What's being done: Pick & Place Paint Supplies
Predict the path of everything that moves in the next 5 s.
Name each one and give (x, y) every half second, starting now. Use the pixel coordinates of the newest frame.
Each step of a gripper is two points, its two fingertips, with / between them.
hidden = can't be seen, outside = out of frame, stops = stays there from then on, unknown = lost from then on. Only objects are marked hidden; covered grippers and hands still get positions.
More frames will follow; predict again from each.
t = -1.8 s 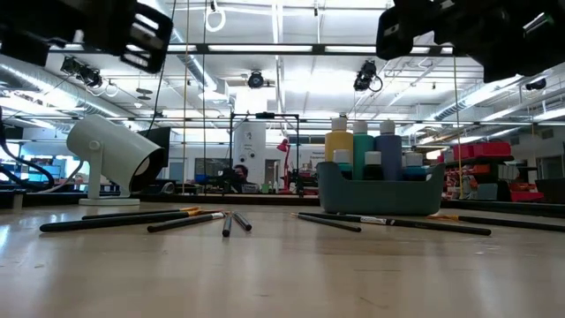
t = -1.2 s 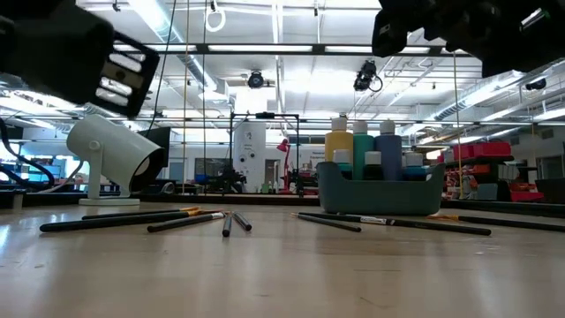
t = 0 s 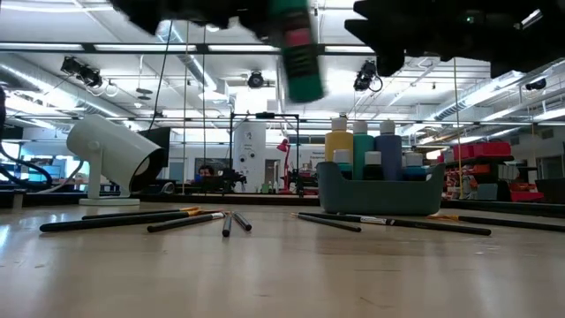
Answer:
small teal paint bottle: (297, 42) (352, 75) (356, 110) (360, 145) (364, 180) stops
robot's left gripper: outside (352, 42)/(352, 36) (365, 114)/(370, 111) (355, 139)/(361, 137) (348, 146)/(355, 145) (363, 90)/(366, 83) outside (262, 5)/outside (258, 7)/outside (263, 4)/outside outside
robot's right gripper: (352, 11)/(344, 27) (378, 29)/(372, 41) (384, 34)/(379, 45) (384, 34)/(379, 45) (384, 34)/(378, 45) (402, 33)/(388, 47) outside outside outside outside outside

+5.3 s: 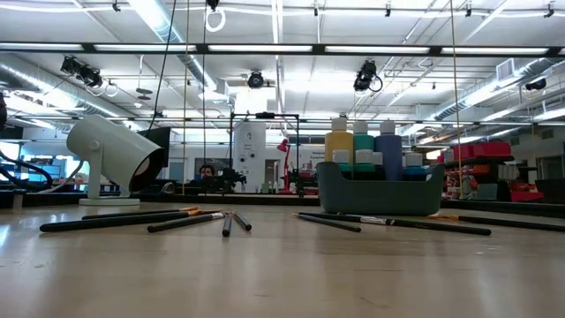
small green paint bottle: hidden hidden hidden hidden hidden hidden hidden hidden (427, 113) (428, 153) (425, 175)
robot's right gripper: outside outside outside outside outside outside outside outside (425, 78)/(420, 81) (430, 138)/(425, 139) (430, 161)/(424, 161)

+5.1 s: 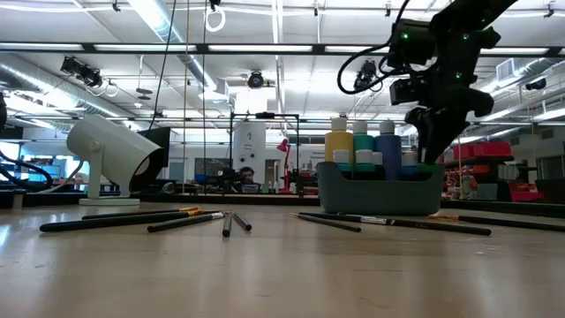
robot's right gripper: (428, 163)/(422, 163) (425, 166)/(417, 165) (419, 152)/(414, 152) (399, 106)/(394, 111) (415, 18)/(393, 27) outside outside outside outside outside (416, 47)/(396, 46)

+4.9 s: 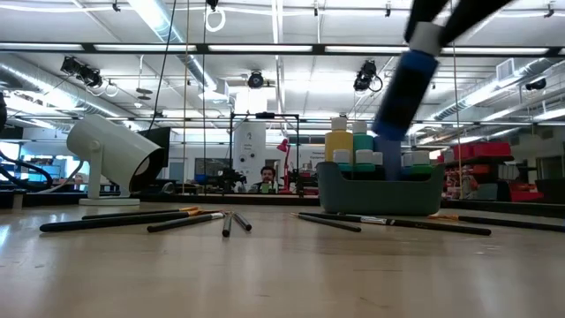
small blue paint bottle: (409, 82) (396, 135) (393, 176) (395, 178) (397, 180) stops
robot's right gripper: (430, 45)/(406, 42) (400, 110)/(389, 108) (393, 154)/(386, 151) (389, 166)/(382, 164) (408, 167)/(397, 161) (408, 165)/(395, 158) (409, 158)/(393, 148) (388, 127)/(381, 119) (343, 55)/(332, 64) outside/(360, 4) outside/(362, 7)

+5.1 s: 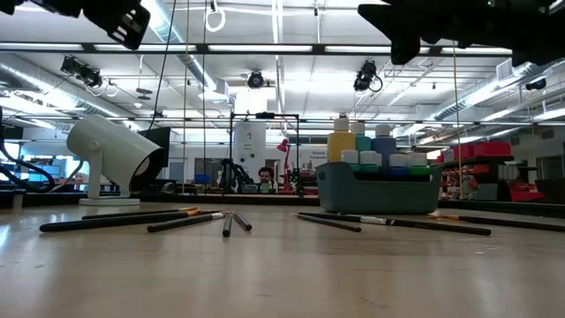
small red paint bottle: hidden hidden hidden hidden hidden hidden (218, 2) (284, 37) (344, 68) (347, 64) (339, 79)
robot's left gripper: outside outside outside outside outside outside outside outside (350, 40)/(353, 33) (351, 39)/(354, 31) (344, 58)/(348, 52)
robot's right gripper: outside/(359, 10) outside/(359, 5) outside/(359, 5) outside/(359, 5) outside/(359, 6) outside/(359, 5) outside/(359, 5) (366, 14)/(356, 30) (368, 56)/(357, 73) (325, 60)/(322, 75) (322, 76)/(321, 83)

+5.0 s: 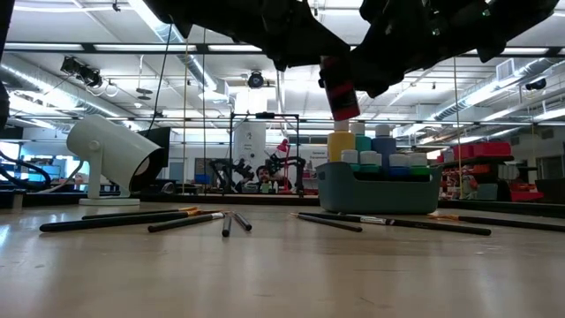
small red paint bottle: (338, 80) (335, 76) (342, 47) (348, 25) (344, 27) (338, 15) (333, 19) (330, 23) (329, 34) (330, 44) (332, 45)
robot's left gripper: (344, 58)/(348, 52) (335, 41)/(343, 35) outside (326, 50)/(330, 35) (337, 61)/(343, 44) (338, 55)/(346, 35) (341, 54)/(348, 35) (341, 55)/(347, 41) (337, 77)/(341, 66) (335, 80)/(340, 71) (336, 75)/(341, 66)
robot's right gripper: (322, 77)/(321, 83) (318, 70)/(319, 78) (334, 26)/(334, 38) (327, 12)/(328, 26) (326, 18)/(328, 31) outside/(325, 9) outside/(316, 13) (314, 6)/(316, 18) (314, 3)/(316, 19) (322, 3)/(323, 14) (329, 9)/(331, 22)

